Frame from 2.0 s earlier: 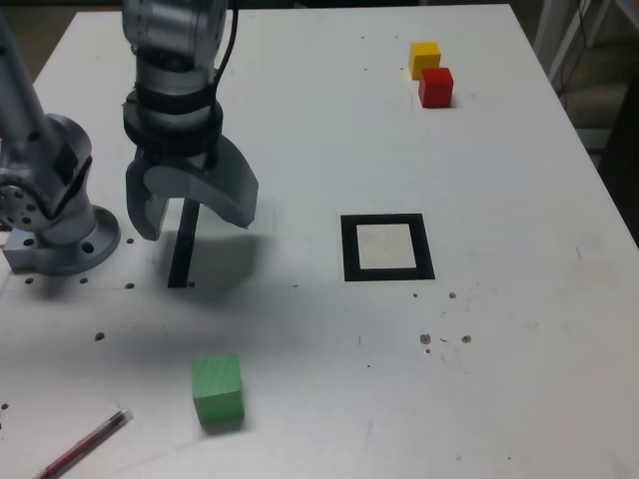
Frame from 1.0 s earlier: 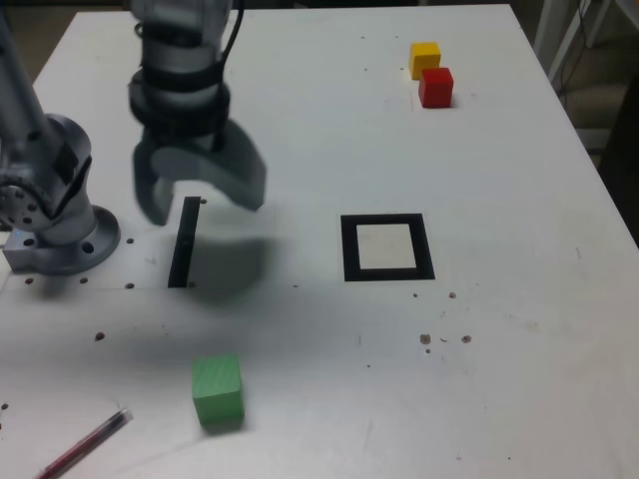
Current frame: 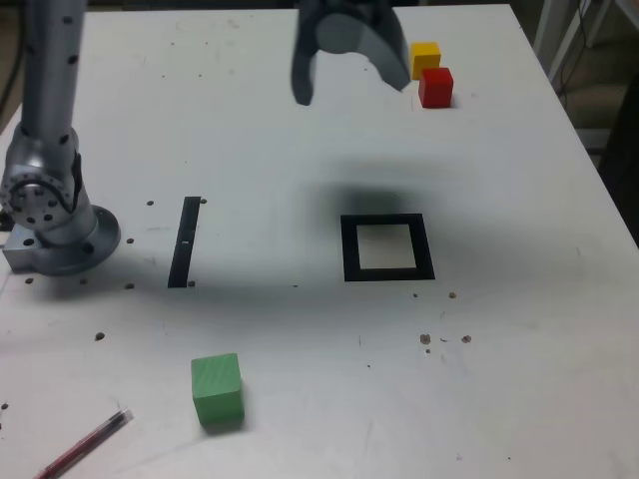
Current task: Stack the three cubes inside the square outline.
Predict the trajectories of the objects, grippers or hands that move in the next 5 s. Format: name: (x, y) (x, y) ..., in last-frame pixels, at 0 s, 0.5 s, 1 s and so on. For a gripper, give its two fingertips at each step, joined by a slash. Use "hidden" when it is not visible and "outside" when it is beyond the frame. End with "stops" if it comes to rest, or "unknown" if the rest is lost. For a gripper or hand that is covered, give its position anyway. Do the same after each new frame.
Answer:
red cube: (435, 88) (435, 88) (435, 88) (435, 88) (433, 87) (430, 87) (431, 91) (433, 97) (399, 155) (375, 204) (381, 221)
gripper: (395, 109)/(311, 91) (476, 69)/(396, 63) (471, 67)/(403, 64) (472, 79)/(412, 76) (456, 95)/(412, 91) (445, 93)/(419, 92) (440, 92)/(422, 91) (448, 101)/(426, 98) (444, 133)/(419, 134) (373, 220)/(350, 217) (389, 230)/(365, 228)

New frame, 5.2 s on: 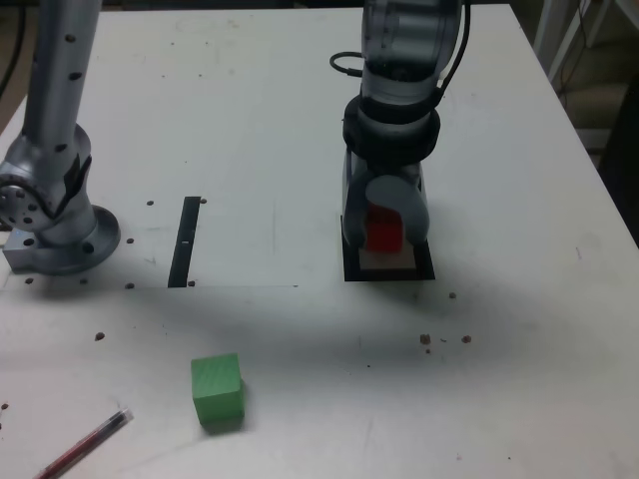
gripper: (394, 237)/(370, 236) (437, 238)/(359, 233) (456, 192)/(365, 186) (462, 130)/(380, 111) (504, 39)/(423, 42) (480, 31)/(409, 34) (464, 32)/(404, 35) (453, 64)/(397, 62) (453, 75)/(402, 74) (456, 70)/(407, 71) (458, 70)/(414, 72)

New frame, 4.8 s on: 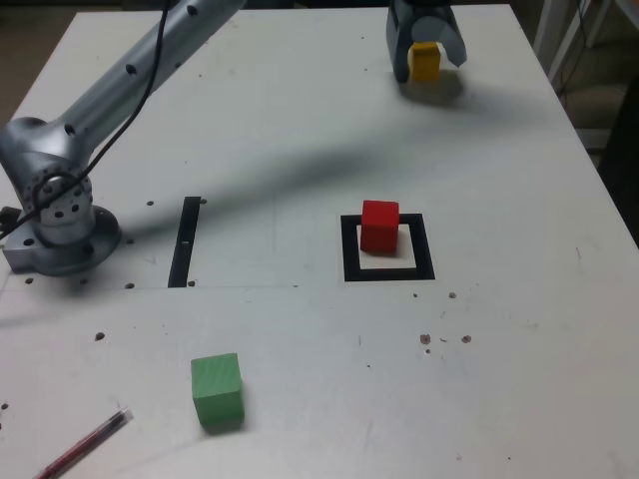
yellow cube: (424, 61) (425, 61) (425, 59) (425, 46) (428, 32) (406, 73) (353, 156) (363, 189) (380, 198) (380, 195) (381, 200)
gripper: (458, 69)/(412, 71) (452, 67)/(415, 69) (438, 62)/(421, 63) (440, 34)/(424, 36) (446, 42)/(424, 42) (418, 80)/(396, 82) (354, 173)/(332, 171) (370, 194)/(348, 192) (391, 203)/(367, 202) (395, 200)/(368, 199) (414, 209)/(369, 206)

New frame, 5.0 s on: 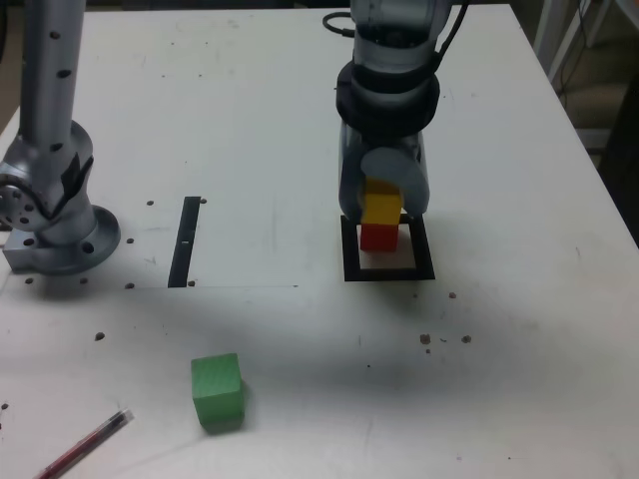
green cube: (218, 389) (218, 389) (218, 389) (218, 389) (218, 389) (218, 389) (219, 390) (223, 393) (227, 395) (238, 392) (281, 314)
gripper: (414, 209)/(369, 206) (448, 205)/(358, 200) (401, 198)/(306, 187) (338, 273)/(233, 253) (318, 298)/(211, 280) (303, 327)/(197, 318) (290, 381)/(181, 376) (285, 394)/(192, 393) (251, 408)/(197, 407) (246, 402)/(218, 403) (268, 360)/(248, 361)

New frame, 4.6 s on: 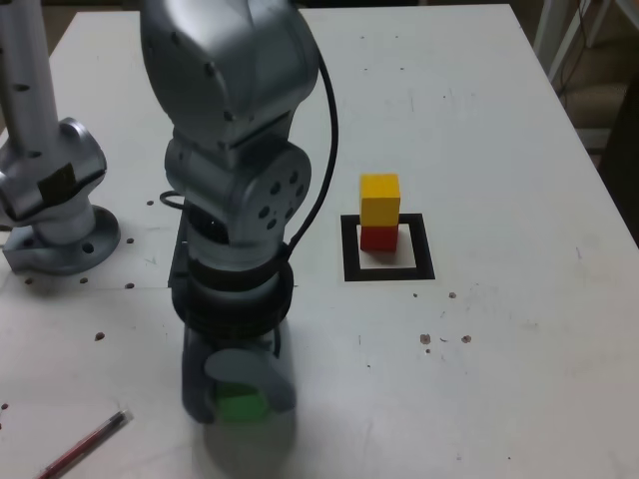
green cube: (241, 391) (291, 294) (336, 209) (359, 173) (379, 155) (386, 161) (384, 163) (382, 167) (377, 172) stops
gripper: (251, 398)/(224, 399) (284, 331)/(264, 332) (338, 210)/(319, 210) (371, 188)/(352, 187) (382, 160)/(363, 159) (381, 172)/(363, 170) (376, 175)/(357, 172) (389, 184)/(362, 180) (425, 194)/(351, 182) (439, 173)/(346, 162) (405, 89)/(298, 94)

